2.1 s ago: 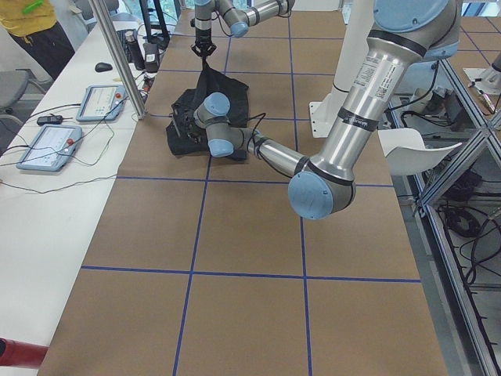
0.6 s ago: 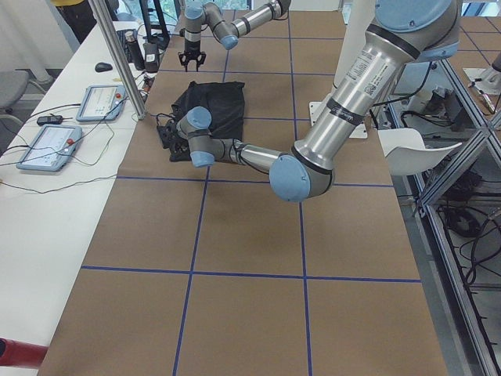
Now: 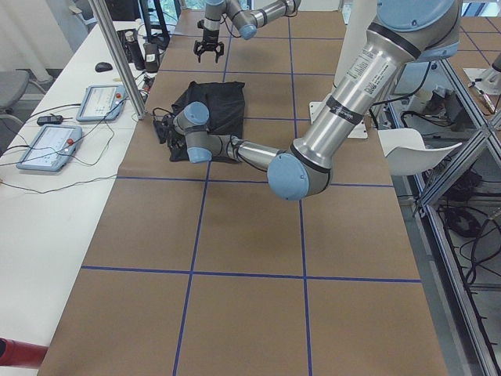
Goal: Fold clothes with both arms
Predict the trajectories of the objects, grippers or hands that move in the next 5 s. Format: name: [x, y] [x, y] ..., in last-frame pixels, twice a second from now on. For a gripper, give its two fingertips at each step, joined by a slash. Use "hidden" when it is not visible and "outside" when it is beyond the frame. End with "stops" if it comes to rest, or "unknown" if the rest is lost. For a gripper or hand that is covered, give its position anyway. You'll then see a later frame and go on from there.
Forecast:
black garment: [210, 121] [210, 121] [210, 121] [210, 121] [211, 121] [223, 115] [234, 109] [246, 106] [256, 108] stops
robot's left gripper: [169, 144]/[164, 130] [169, 140]/[164, 125] [169, 138]/[164, 123] [169, 138]/[164, 123] [169, 136]/[164, 121] [169, 136]/[164, 121] [169, 135]/[165, 120] [172, 132]/[167, 117] [189, 123]/[184, 108] [222, 133]/[217, 119] [236, 145]/[231, 135]
robot's right gripper: [202, 62]/[217, 62] [231, 74]/[246, 73] [238, 83]/[252, 81] [239, 85]/[251, 83] [238, 85]/[247, 84] [240, 79]/[241, 79] [264, 59]/[265, 59] [300, 68]/[300, 68] [284, 69]/[296, 65] [228, 60]/[242, 59] [206, 63]/[220, 62]

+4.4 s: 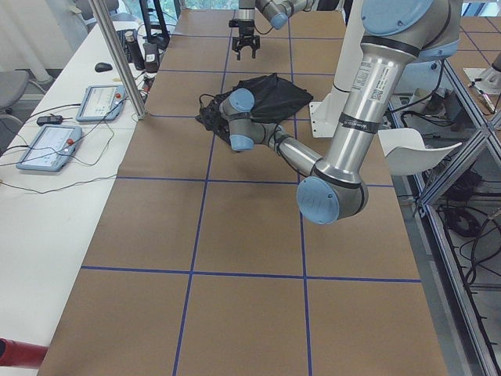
black garment: [256, 108] [256, 108] [256, 108] [256, 108] [256, 108] [256, 108] [246, 110] [237, 113] [229, 116] [221, 119] [220, 119]
robot's left gripper: [218, 130]/[213, 116] [235, 144]/[230, 133] [239, 147]/[235, 139] [239, 148]/[235, 141] [239, 148]/[236, 144] [237, 146]/[237, 146] [211, 138]/[211, 138] [169, 129]/[169, 129] [158, 120]/[158, 120] [161, 125]/[161, 108] [176, 146]/[178, 127]
robot's right gripper: [236, 60]/[250, 59] [207, 63]/[221, 61] [205, 65]/[218, 63] [205, 67]/[218, 65] [205, 68]/[219, 66] [207, 69]/[221, 66] [207, 69]/[221, 66] [207, 69]/[221, 67] [207, 71]/[220, 68] [213, 86]/[226, 83] [237, 105]/[247, 97]

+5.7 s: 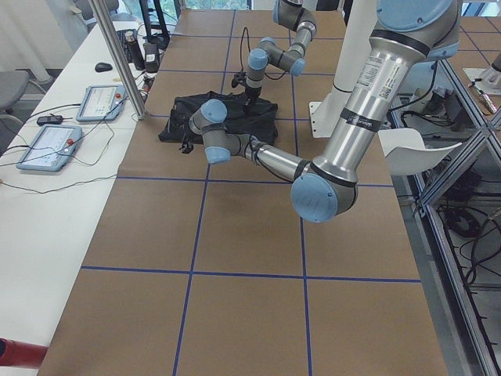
robot's left gripper: [181, 148]/[182, 128] [181, 148]/[183, 128] [181, 148]/[183, 128] [181, 149]/[183, 129] [182, 148]/[183, 128] [182, 145]/[183, 125] [185, 140]/[184, 120] [187, 136]/[186, 115] [194, 131]/[192, 110] stops
robot's right gripper: [247, 114]/[253, 104] [247, 116]/[251, 110] [248, 115]/[252, 110] [250, 111]/[250, 111] [252, 99]/[252, 98] [254, 95]/[254, 94] [250, 94]/[258, 87] [253, 97]/[267, 96] [256, 103]/[270, 104] [258, 106]/[271, 106] [260, 106]/[273, 105]

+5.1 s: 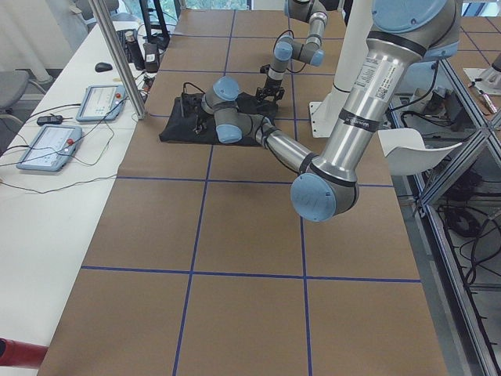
robot's left gripper: [195, 130]/[192, 110] [195, 130]/[192, 110] [195, 130]/[193, 109] [196, 130]/[194, 110] [196, 131]/[194, 110] [197, 130]/[194, 110] [204, 127]/[200, 107] [235, 120]/[228, 101] [266, 130]/[257, 113] [279, 138]/[269, 123] [283, 141]/[275, 127]
robot's right gripper: [261, 105]/[273, 105] [263, 106]/[276, 105] [265, 107]/[274, 107] [264, 107]/[272, 106] [267, 106]/[268, 106] [268, 105]/[269, 105] [271, 97]/[272, 97] [272, 93]/[273, 93] stops

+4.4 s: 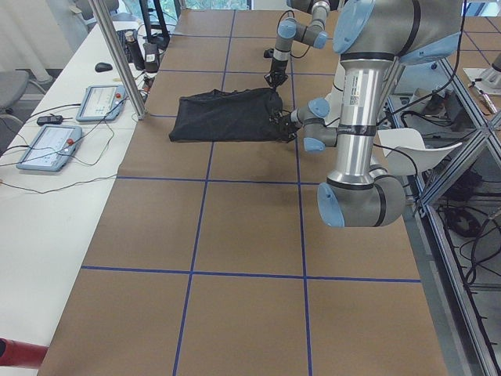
black garment: [229, 116] [229, 116] [229, 116] [229, 116] [231, 115] [230, 116] [226, 116] [222, 117] [218, 119] stops
robot's left gripper: [278, 138]/[268, 123] [283, 140]/[274, 127] [284, 140]/[277, 128] [282, 137]/[278, 131] [281, 127]/[281, 126] [286, 112]/[286, 111] [272, 99]/[272, 99] [234, 101]/[234, 101] [208, 110]/[207, 110] [187, 120]/[187, 119] [173, 120]/[166, 106]
robot's right gripper: [272, 93]/[273, 93] [272, 93]/[273, 93] [272, 93]/[273, 92] [273, 92]/[273, 92] [273, 92]/[274, 92] [279, 88]/[280, 88] [265, 81]/[266, 81] [237, 84]/[238, 84] [220, 88]/[221, 88] [205, 91]/[206, 91] [183, 82]/[196, 83]

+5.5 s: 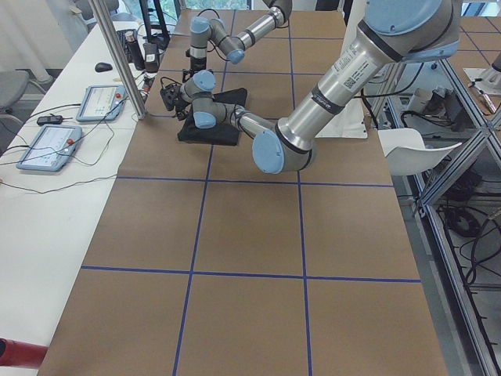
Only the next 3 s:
robot's left gripper: [174, 116]/[167, 97] [174, 124]/[167, 105] stops
robot's right gripper: [191, 92]/[207, 91] [204, 106]/[221, 104] [204, 108]/[219, 104] [200, 106]/[214, 102] [209, 111]/[213, 110] [214, 114]/[214, 114] [203, 110]/[203, 110]

